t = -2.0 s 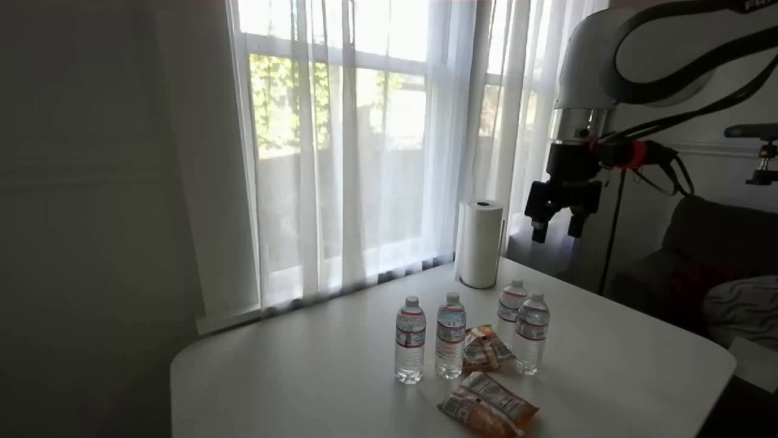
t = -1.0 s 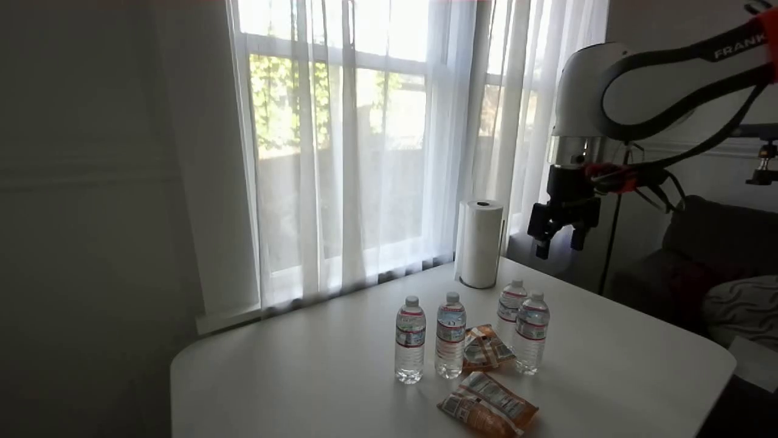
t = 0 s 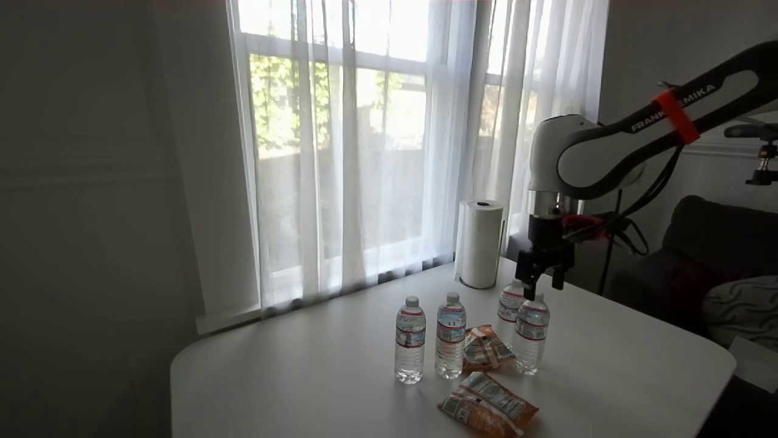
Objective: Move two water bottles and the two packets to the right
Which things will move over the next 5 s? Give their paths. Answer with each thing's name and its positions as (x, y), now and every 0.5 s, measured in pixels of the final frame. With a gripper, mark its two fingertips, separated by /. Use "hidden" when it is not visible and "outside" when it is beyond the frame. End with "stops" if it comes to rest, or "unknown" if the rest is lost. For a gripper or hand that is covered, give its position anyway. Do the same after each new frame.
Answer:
clear water bottle: (530, 335) (530, 335) (530, 335) (531, 335) (536, 336) (541, 337) (552, 330) (568, 311) (570, 310) (573, 309) (576, 290)
gripper: (557, 288)/(531, 298) (552, 290)/(529, 302) (547, 287)/(524, 299) (546, 294)/(529, 304) (543, 299)/(536, 303) (547, 299)/(539, 304) (563, 293)/(555, 297) (583, 277)/(575, 280) (585, 276)/(577, 279) (588, 280)/(579, 283) (592, 262)/(583, 263)

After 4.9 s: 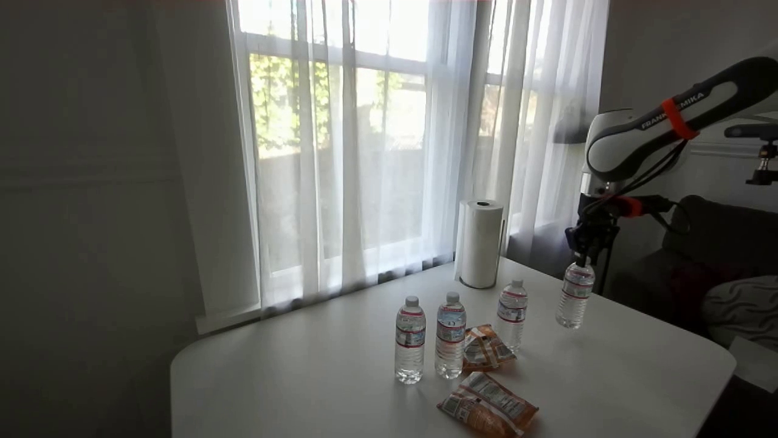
clear water bottle: (575, 292) (581, 276) (574, 276) stops
gripper: (591, 265)/(582, 266) (598, 250)/(588, 251) (590, 252)/(580, 252) (586, 253)/(576, 253) (587, 253)/(577, 253) (593, 239)/(568, 240) (581, 229)/(554, 230) (572, 247)/(544, 249) (562, 277)/(534, 282) (563, 277)/(536, 282) (565, 297)/(540, 307)

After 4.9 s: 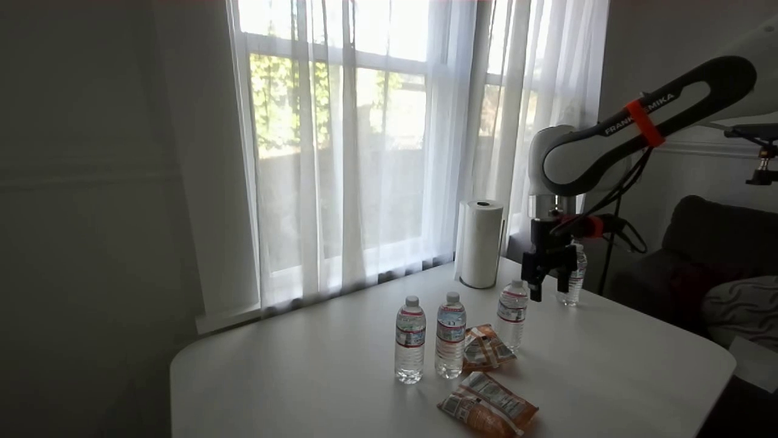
orange snack packet: (487, 406) (487, 406) (487, 406) (487, 406) (487, 406) (487, 396) (492, 383) (536, 360) (589, 333) (594, 317) (599, 302)
gripper: (563, 291)/(538, 300) (561, 318)/(540, 333) (538, 349)/(522, 373) (514, 369)/(499, 396) (499, 384)/(482, 409) (488, 395)/(478, 407) (493, 379)/(492, 380) (538, 355)/(538, 355) (593, 325)/(593, 325) (604, 293)/(604, 293) (602, 291)/(602, 291)

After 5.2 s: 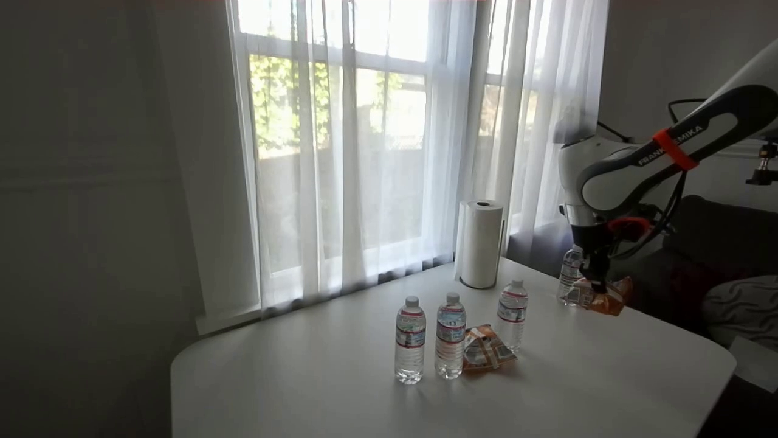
orange snack packet: (601, 296) (574, 291) (558, 293) (555, 294) stops
gripper: (601, 290)/(601, 290) (578, 287)/(578, 287) (562, 290)/(562, 290) (558, 292)/(557, 292) (558, 292)/(558, 292) (558, 292)/(558, 292) (555, 294)/(555, 294) (556, 292)/(555, 293) (556, 284)/(547, 291) (551, 262)/(537, 273) (550, 254)/(536, 263)

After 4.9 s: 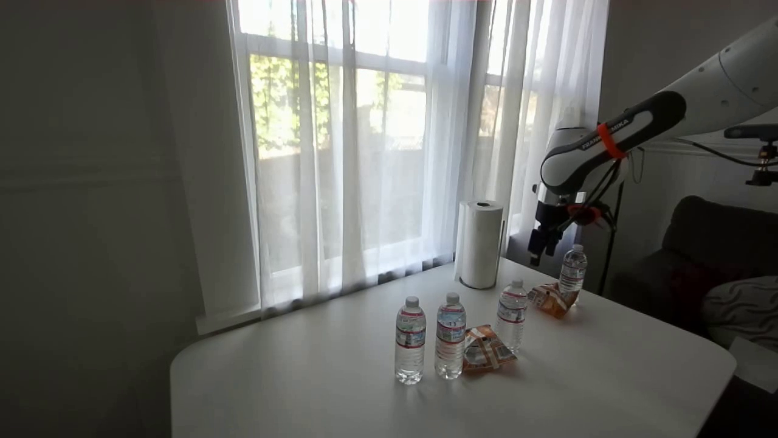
clear water bottle: (512, 316) (512, 316) (512, 316) (512, 316) (512, 316) (512, 316) (519, 315) (551, 308) (587, 301) (619, 294) (628, 295)
gripper: (550, 255)/(536, 265) (546, 256)/(531, 263) (538, 267)/(525, 275) (530, 275)/(517, 283) (519, 284)/(511, 290) (516, 286)/(512, 290) (522, 285)/(517, 289) (555, 276)/(551, 280) (592, 269)/(589, 274) (626, 265)/(622, 268) (650, 267)/(645, 270)

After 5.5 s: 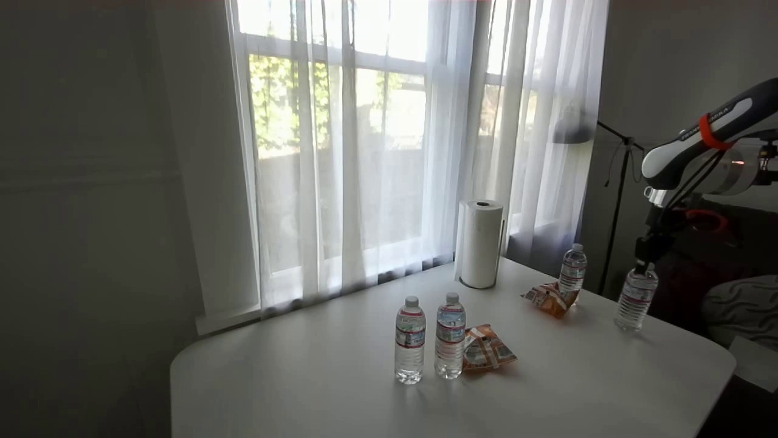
orange snack packet: (484, 349) (484, 349) (484, 349) (484, 349) (484, 349) (484, 349) (484, 349) (484, 349) (490, 348) (501, 345) (511, 343)
gripper: (648, 271)/(642, 273) (649, 267)/(637, 270) (638, 244)/(618, 248) (601, 242)/(579, 244) (565, 265)/(538, 266) (537, 301)/(510, 301) (523, 324)/(497, 323) (509, 336)/(488, 334) (499, 341)/(491, 341) (497, 340)/(496, 340) (529, 329)/(529, 329)

